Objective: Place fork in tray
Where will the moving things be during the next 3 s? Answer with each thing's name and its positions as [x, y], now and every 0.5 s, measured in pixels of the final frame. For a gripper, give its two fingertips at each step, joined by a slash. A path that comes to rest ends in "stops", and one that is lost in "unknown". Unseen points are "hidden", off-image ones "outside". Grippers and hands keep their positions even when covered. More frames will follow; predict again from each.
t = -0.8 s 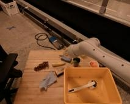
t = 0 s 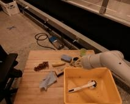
metal fork: [78, 67] [83, 73] [87, 79] [89, 88] stops
robot's right gripper: [75, 63]/[74, 62] [79, 73]/[78, 71] [80, 78]/[78, 72] stops

